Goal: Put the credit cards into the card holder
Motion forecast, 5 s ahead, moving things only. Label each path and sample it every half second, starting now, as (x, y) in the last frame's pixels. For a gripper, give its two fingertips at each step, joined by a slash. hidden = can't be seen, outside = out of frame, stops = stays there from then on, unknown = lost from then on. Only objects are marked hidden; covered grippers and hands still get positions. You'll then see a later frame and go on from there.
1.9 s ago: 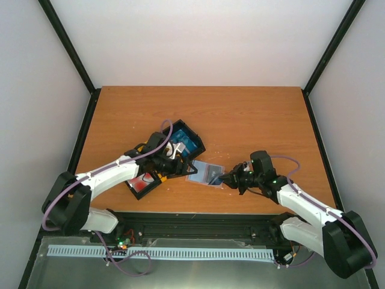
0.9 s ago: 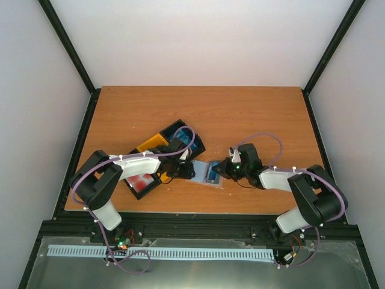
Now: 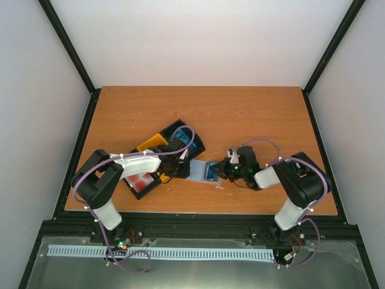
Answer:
blue credit card: (212, 171) (212, 172) (210, 171) (207, 171) (205, 170) (204, 171) (204, 171) hidden hidden hidden (203, 170)
robot's right gripper: (209, 168)/(209, 168) (210, 170)/(210, 170) (208, 169)/(208, 169) (203, 168)/(203, 169) (198, 164)/(203, 168) (200, 165)/(210, 172) (196, 164)/(205, 170) (199, 165)/(211, 169) (202, 181)/(210, 180) (198, 176)/(204, 176) (198, 174)/(206, 173)

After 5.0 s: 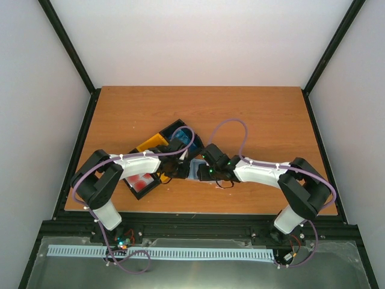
black and yellow card tray: (161, 159) (161, 159) (161, 159) (161, 159) (161, 159) (160, 158) (158, 156) (156, 154) stops
robot's left gripper: (186, 174)/(188, 174) (186, 174)/(188, 174) (185, 174)/(188, 174) (185, 174)/(187, 175) (185, 175)/(187, 175) (183, 175)/(186, 175) (175, 167)/(182, 166) (176, 172)/(184, 171) (177, 173)/(186, 171) (179, 173)/(192, 169) (184, 171)/(197, 167)
robot's right gripper: (198, 174)/(206, 174) (198, 179)/(208, 178) (194, 178)/(203, 177) (199, 180)/(209, 179) (194, 180)/(204, 176) (194, 180)/(205, 176) (198, 182)/(209, 177) (197, 180)/(207, 174) (194, 178)/(206, 171) (218, 172)/(233, 173) (219, 179)/(231, 181)

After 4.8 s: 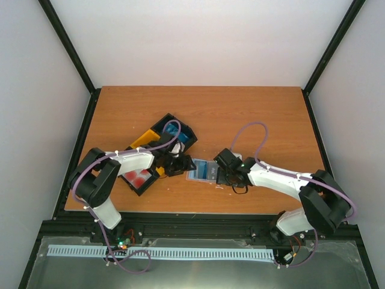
robot's left gripper: (183, 172)/(195, 168) (187, 170)/(199, 166) (190, 168)/(200, 166) (198, 165)/(205, 164) (202, 172)/(208, 172) (201, 170)/(207, 170) (199, 171)/(205, 171) (197, 170)/(204, 171) (195, 169)/(203, 170) (196, 169)/(203, 170) (192, 166)/(201, 167)
robot's right gripper: (220, 177)/(233, 180) (215, 175)/(224, 177) (212, 174)/(219, 175) (204, 175)/(211, 177) (208, 172)/(217, 175) (215, 170)/(224, 168) (212, 171)/(220, 168) (210, 171)/(215, 168) (214, 165)/(220, 165) (220, 163)/(229, 165) (214, 163)/(224, 170)

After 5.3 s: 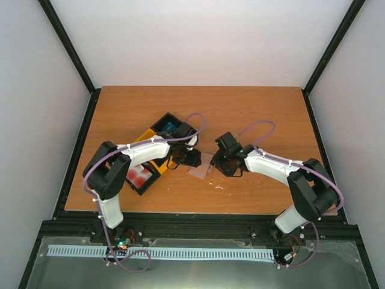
pink card holder: (201, 165) (201, 165) (207, 166) (212, 167) (210, 167) stops
robot's left gripper: (189, 162)/(201, 164) (189, 165)/(201, 167) (189, 169)/(201, 170) (192, 170)/(204, 167) (197, 170)/(205, 167) stops
robot's right gripper: (212, 162)/(220, 169) (214, 167)/(217, 170) (222, 168)/(222, 168) (228, 166)/(228, 166) (219, 162)/(219, 162) (213, 165)/(214, 165) (210, 163)/(211, 163) stops

